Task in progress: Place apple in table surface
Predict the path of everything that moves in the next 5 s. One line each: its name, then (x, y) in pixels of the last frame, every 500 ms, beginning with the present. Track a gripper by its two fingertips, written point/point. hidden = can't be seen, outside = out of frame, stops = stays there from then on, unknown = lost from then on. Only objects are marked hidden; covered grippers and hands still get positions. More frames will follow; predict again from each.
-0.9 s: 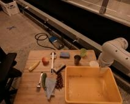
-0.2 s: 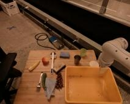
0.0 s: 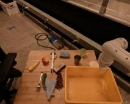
robot's right gripper: (101, 74)/(97, 62) (101, 74)/(97, 62) (101, 74)/(97, 62) (98, 71)/(94, 59) (83, 64)/(78, 53) (78, 64)/(73, 53) (76, 63)/(71, 53) (64, 63)/(59, 53) (52, 63)/(46, 54) (50, 64)/(44, 55) (47, 63)/(41, 55)

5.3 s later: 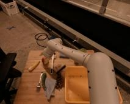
red apple: (45, 61) (45, 61) (45, 61) (45, 61) (45, 60) (44, 57) (47, 57) (53, 59) (56, 59) (57, 59) (58, 59)
robot's right gripper: (45, 64)/(40, 55) (45, 64)/(40, 56) (46, 65)/(41, 57) (45, 64)/(42, 60) (44, 62)/(43, 61) (43, 58)/(42, 57) (45, 58)/(44, 58) (52, 61)/(52, 61) (54, 62)/(53, 57) (57, 65)/(54, 55) (57, 65)/(54, 55)

